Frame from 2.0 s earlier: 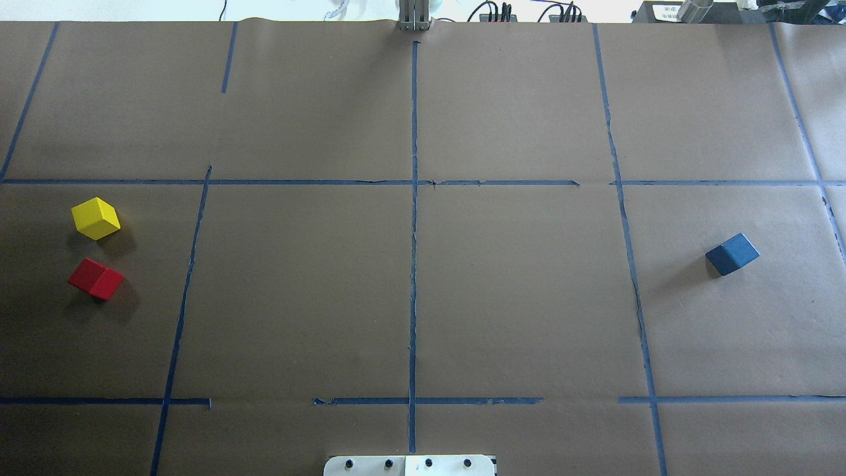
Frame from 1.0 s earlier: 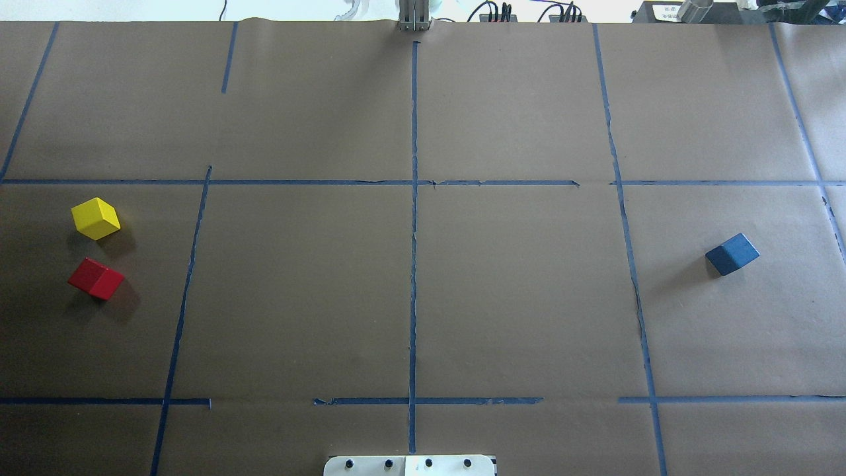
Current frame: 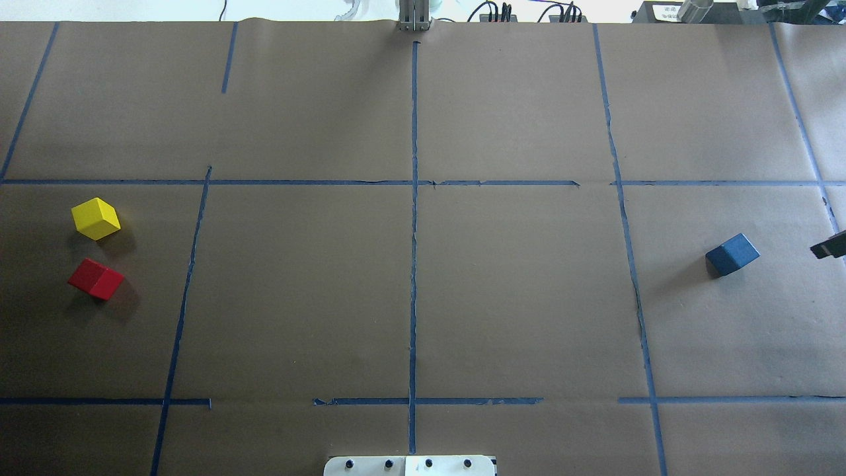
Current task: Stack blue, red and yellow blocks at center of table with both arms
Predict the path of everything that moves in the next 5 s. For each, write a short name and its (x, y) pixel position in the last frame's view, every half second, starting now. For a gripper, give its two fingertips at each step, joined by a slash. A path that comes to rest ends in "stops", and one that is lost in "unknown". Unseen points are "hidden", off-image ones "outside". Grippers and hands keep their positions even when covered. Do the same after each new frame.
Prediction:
blue block: (732, 254) (732, 254) (732, 254) (732, 254) (727, 257) (674, 249) (548, 245) (428, 259) (418, 268) (415, 270) (410, 270)
robot's right gripper: (821, 251)/outside (752, 244)/(788, 220) (727, 262)/(762, 238) (726, 270)/(762, 246) (706, 266)/(732, 246) (670, 244)/(691, 231) (518, 248)/(546, 243) (416, 255)/(445, 256) (405, 265)/(433, 267) (399, 266)/(427, 267) (396, 266)/(427, 267)

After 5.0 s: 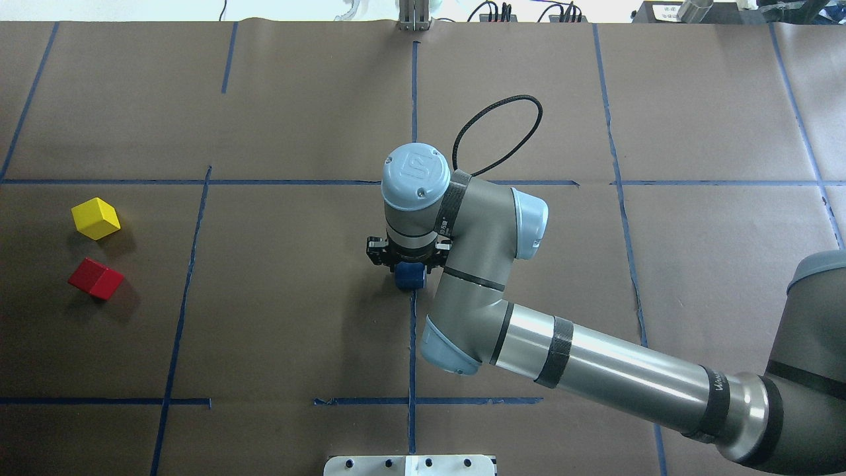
red block: (97, 279) (97, 279) (97, 279) (97, 279) (97, 279) (97, 279) (104, 279) (225, 257) (358, 260) (385, 258) (411, 255)
robot's left gripper: outside outside outside (38, 254)/(74, 280) (64, 264)/(95, 290) (88, 267)/(117, 291) (103, 274)/(124, 285) (211, 254)/(236, 257) (352, 260)/(382, 261) (397, 255)/(428, 257) (399, 256)/(429, 258)
robot's right gripper: (396, 266)/(427, 267) (384, 250)/(434, 251) (449, 225)/(503, 231) (500, 238)/(555, 245) (503, 240)/(558, 247) (503, 242)/(558, 249) (504, 242)/(558, 249) (530, 231)/(584, 237) (592, 221)/(645, 222) (606, 220)/(659, 220) (606, 220)/(659, 221)

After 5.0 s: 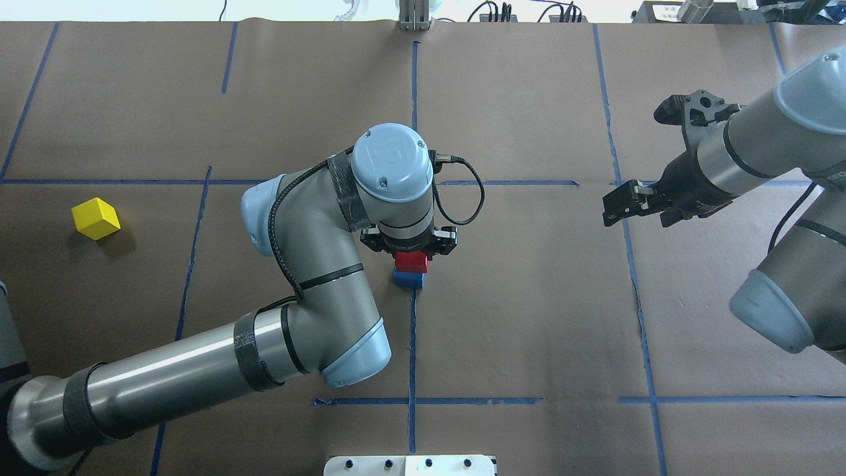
robot's left gripper: (399, 256)/(429, 258) (398, 259)/(428, 262) (395, 260)/(429, 264) (388, 250)/(441, 256) (328, 224)/(383, 233) (193, 186)/(241, 210) (103, 152)/(135, 185) (82, 169)/(106, 199) (68, 187)/(91, 217) (71, 188)/(93, 218) (80, 192)/(101, 222)

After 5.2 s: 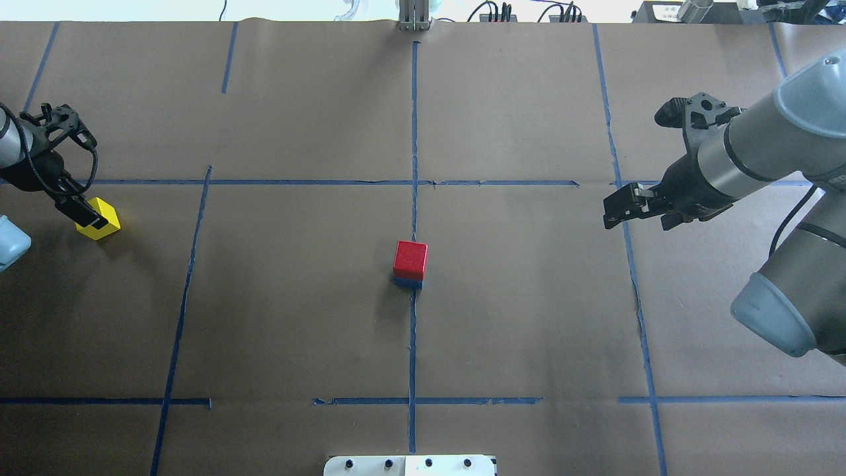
yellow block: (95, 218) (95, 218) (102, 220) (109, 221) (166, 224) (297, 233) (374, 246) (393, 257) (408, 264) (411, 260) (411, 254)
robot's left gripper: (84, 196)/(104, 226) (91, 209)/(110, 239) (97, 220)/(114, 249) (106, 224)/(116, 243) (173, 210)/(190, 224) (296, 230)/(321, 237) (358, 245)/(389, 251) (383, 259)/(416, 265) (395, 268)/(428, 274) (398, 264)/(430, 269) (398, 256)/(431, 262)
robot's right gripper: (607, 223)/(660, 223) (606, 223)/(659, 224) (606, 223)/(659, 224) (606, 223)/(659, 223) (610, 223)/(664, 223) (631, 223)/(685, 224) stops

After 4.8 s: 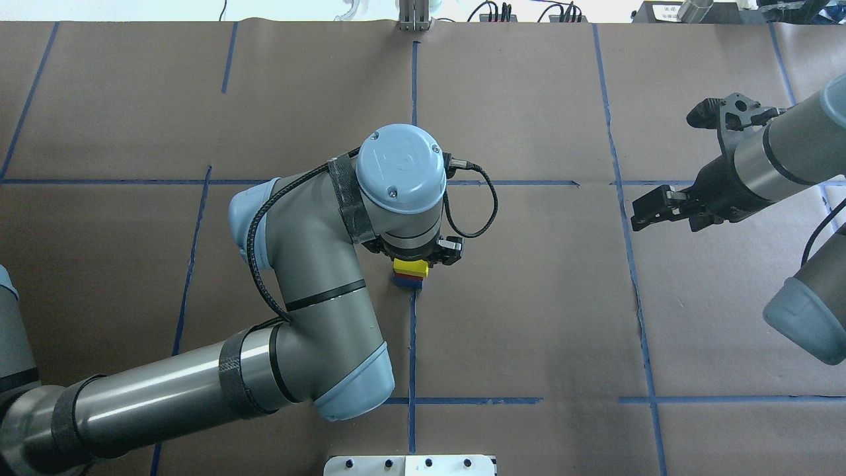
robot's left gripper: (398, 258)/(430, 264) (398, 254)/(430, 259) (397, 250)/(430, 256) (380, 225)/(435, 235) (296, 223)/(354, 233) (91, 217)/(147, 236) outside outside outside outside outside
robot's right gripper: (634, 225)/(688, 225) (634, 224)/(688, 224) (634, 225)/(688, 225) (634, 225)/(688, 225) (664, 220)/(718, 220) (779, 210)/(833, 206) outside outside outside outside outside

